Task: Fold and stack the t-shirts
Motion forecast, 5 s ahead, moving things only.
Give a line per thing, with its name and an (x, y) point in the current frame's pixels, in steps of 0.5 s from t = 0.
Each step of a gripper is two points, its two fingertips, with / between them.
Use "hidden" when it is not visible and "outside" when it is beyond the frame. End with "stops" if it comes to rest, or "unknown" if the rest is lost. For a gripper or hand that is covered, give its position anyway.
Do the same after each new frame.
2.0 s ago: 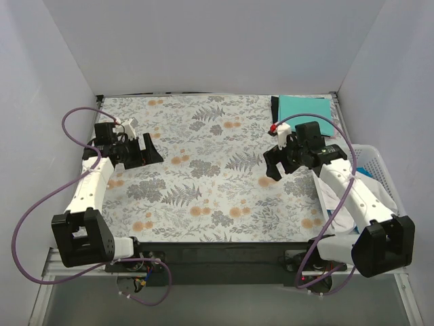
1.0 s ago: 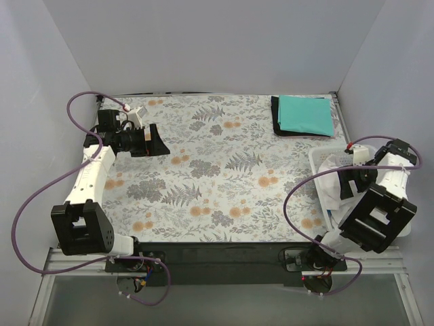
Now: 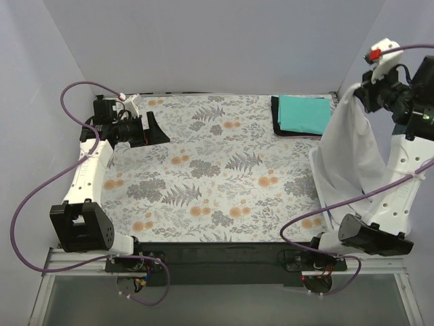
white t-shirt: (349, 160) (282, 109) (236, 102) (220, 166) (220, 166) (220, 166) (220, 166) (208, 163) (198, 166) (228, 191) (229, 188)
robot's left gripper: (161, 147)/(171, 131) (150, 141)/(158, 123) (144, 133)/(153, 116) (150, 157)/(161, 146) (171, 164)/(178, 158) (173, 156)/(181, 148) (176, 158)/(181, 152) (165, 136)/(165, 136) (229, 171)/(229, 171) (198, 171)/(206, 170) (199, 174)/(210, 172)
robot's right gripper: (356, 89)/(356, 89) (291, 20)/(291, 20) (291, 49)/(304, 42) (280, 150)/(295, 136) (240, 145)/(249, 134) (218, 149)/(226, 135) (212, 156)/(217, 147) (225, 131)/(225, 131) (255, 132)/(258, 127) (260, 157)/(269, 145) (236, 154)/(244, 144)

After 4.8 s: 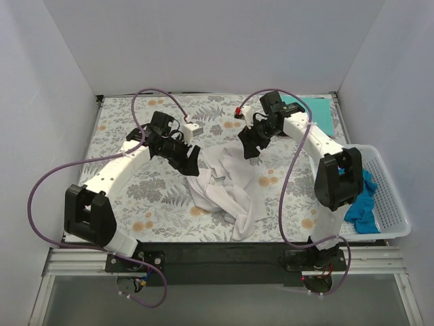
white t-shirt: (229, 188) (229, 188) (228, 189) (219, 180) (215, 175) (215, 175) (215, 175) (217, 175) (225, 172) (225, 170) (208, 168)
robot's left gripper: (194, 174)/(204, 172) (208, 181)/(220, 179) (206, 176)/(208, 176) (157, 147)/(157, 147) (151, 144)/(157, 139) (203, 211)/(209, 215) (211, 213)/(217, 218) (196, 207)/(196, 207) (179, 165)/(179, 165) (175, 160)/(175, 160) (163, 129)/(163, 129)
robot's right gripper: (245, 157)/(252, 146) (231, 160)/(238, 150) (247, 169)/(248, 169) (267, 165)/(267, 165) (262, 168)/(271, 160) (252, 188)/(256, 183) (243, 191)/(247, 186) (244, 192)/(248, 187) (244, 197)/(248, 185) (240, 212)/(243, 197) (253, 206)/(253, 206)

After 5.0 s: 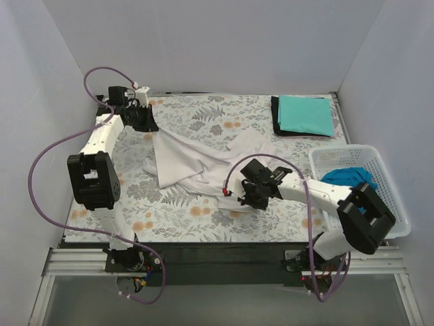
white t-shirt: (208, 168) (201, 165) (199, 159) (198, 156) (203, 154) (206, 153) (207, 154) (208, 155) (206, 149) (201, 136) (197, 122)
robot's left gripper: (163, 129)/(163, 129) (149, 113)/(156, 108) (148, 170)/(157, 164) (155, 177)/(161, 174) (154, 150)/(154, 150) (152, 149)/(156, 146) (149, 167)/(155, 163) (151, 177)/(158, 172) (152, 164)/(152, 164) (118, 112)/(118, 112) (104, 85)/(104, 85)
robot's right gripper: (253, 206)/(253, 206) (266, 205)/(266, 205) (257, 156)/(257, 156) (256, 146)/(256, 146) (268, 152)/(268, 152) (264, 157)/(264, 157) (264, 157)/(264, 157) (265, 156)/(265, 156) (268, 151)/(268, 151) (297, 106)/(297, 106) (315, 72)/(315, 72)

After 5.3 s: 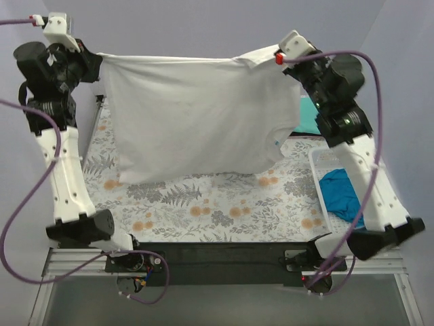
white t-shirt: (199, 115) (195, 56) (191, 83) (199, 151) (198, 157) (198, 159) (200, 150) stops
robot's left gripper: (107, 56)/(107, 56) (101, 13)/(101, 13) (124, 110)/(124, 110) (143, 184)/(143, 184) (141, 197)/(141, 197) (138, 196)/(138, 196) (134, 169)/(134, 169) (135, 163)/(135, 163) stops
robot's right gripper: (298, 41)/(298, 41) outside (280, 98)/(280, 98) (260, 186)/(260, 186) (265, 207)/(265, 207) (259, 190)/(259, 190) (253, 156)/(253, 156) (252, 151)/(252, 151) (250, 147)/(250, 147) (249, 147)/(249, 147) (247, 144)/(247, 144)

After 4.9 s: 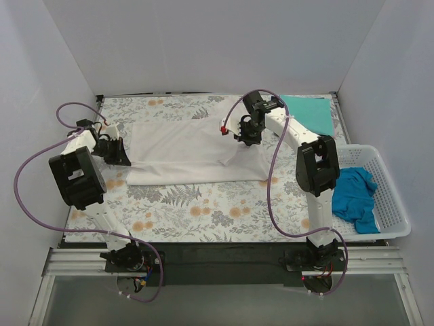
white t-shirt: (199, 147) (199, 147) (199, 147) (199, 147) (200, 148) (203, 156) stops
robot's left gripper: (136, 163)/(136, 163) (135, 164)/(135, 164) (123, 169)/(129, 159) (128, 180)/(135, 169) (134, 181)/(134, 181) (133, 189)/(134, 188) (183, 156)/(189, 157) (245, 178)/(248, 180) (243, 163)/(246, 164) (232, 148)/(234, 148) (247, 171)/(250, 171)
robot's right gripper: (248, 144)/(248, 144) (247, 142)/(247, 142) (261, 143)/(266, 130) (264, 169)/(271, 162) (269, 177)/(269, 177) (275, 186)/(276, 185) (262, 157)/(263, 157) (262, 178)/(262, 178) (265, 184)/(265, 184) (266, 185)/(266, 185) (267, 187)/(267, 187)

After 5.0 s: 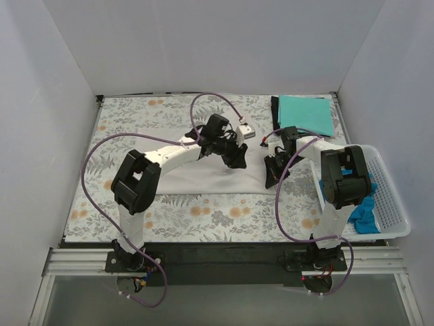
white t-shirt: (203, 158) (203, 159) (203, 160) (203, 161) (205, 172) stops
robot's left gripper: (246, 168)/(249, 168) (238, 167)/(241, 167) (197, 155)/(201, 154) (167, 184)/(170, 182) (164, 195)/(169, 192) (149, 132)/(157, 124) (146, 139)/(154, 131) (146, 136)/(153, 131) (151, 138)/(154, 136) (154, 137)/(154, 137) (148, 137)/(148, 137)
robot's right gripper: (267, 187)/(267, 187) (268, 189)/(268, 189) (269, 191)/(269, 191) (265, 184)/(265, 184) (265, 199)/(265, 199) (257, 125)/(264, 121) (254, 128)/(261, 125) (254, 129)/(254, 129) (254, 129)/(254, 129) (253, 125)/(253, 125) (255, 119)/(255, 119)

